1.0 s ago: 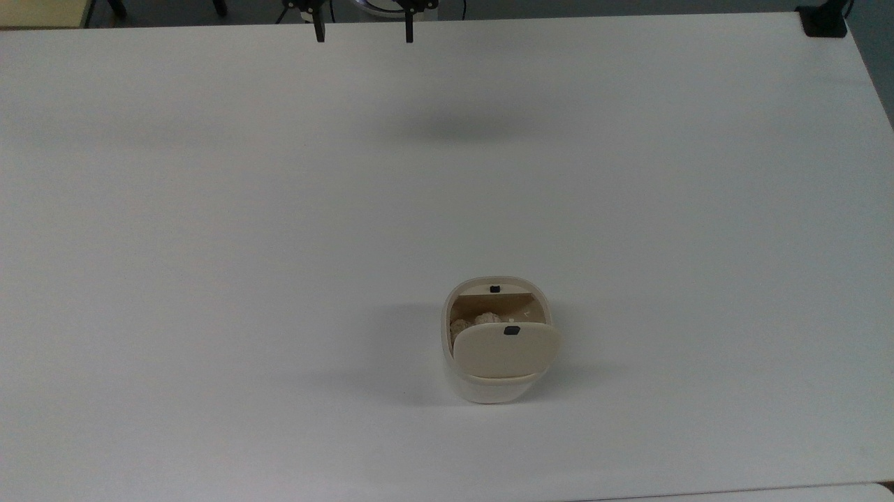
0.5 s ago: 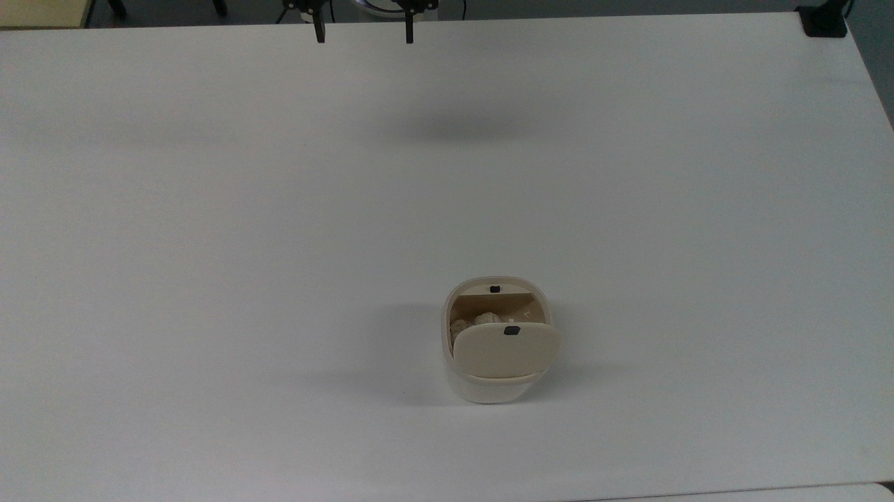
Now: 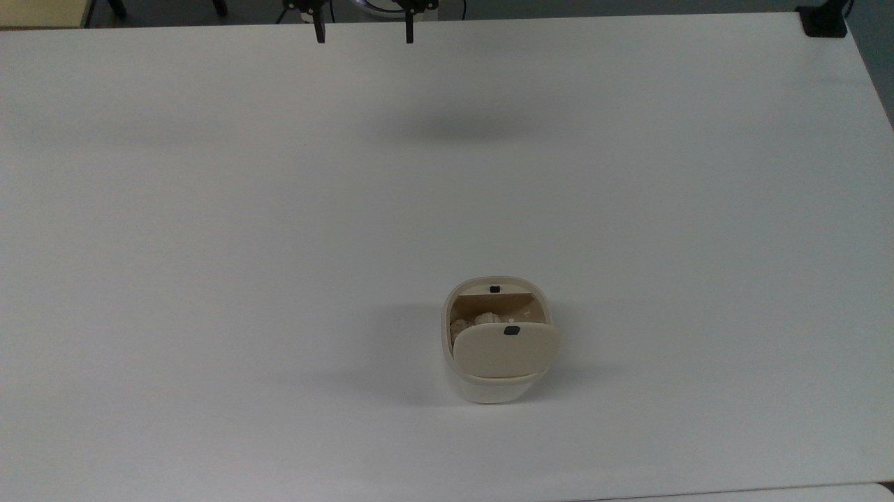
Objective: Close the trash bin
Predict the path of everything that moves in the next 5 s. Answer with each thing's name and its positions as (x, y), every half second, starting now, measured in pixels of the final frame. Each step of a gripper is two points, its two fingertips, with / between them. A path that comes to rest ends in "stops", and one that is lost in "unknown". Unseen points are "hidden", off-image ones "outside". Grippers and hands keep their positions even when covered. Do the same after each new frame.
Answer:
small beige trash bin: (499, 339) (499, 339) (499, 339) (499, 339) (499, 339) (500, 340) (502, 350) (510, 347) (514, 342) stops
gripper: (326, 40)/(406, 40) (350, 80)/(414, 72) (457, 186)/(457, 186) (492, 278)/(493, 279) (524, 328)/(525, 328) (531, 351)/(532, 351) (528, 352)/(529, 352) (524, 345)/(524, 346) (526, 335)/(526, 335) (543, 316)/(544, 316) (544, 312)/(545, 312)

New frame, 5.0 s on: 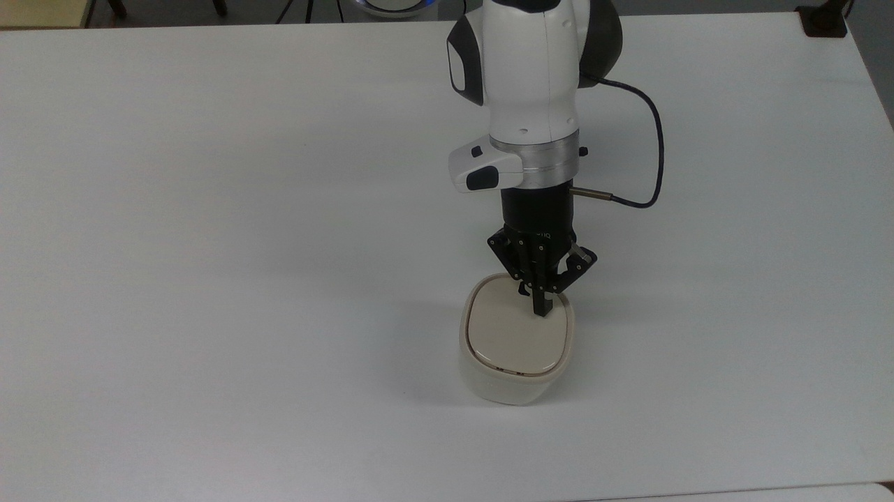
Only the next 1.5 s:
gripper: (544, 312)/(545, 312) (544, 311)/(545, 311) (513, 269)/(513, 269) (458, 115)/(474, 121)

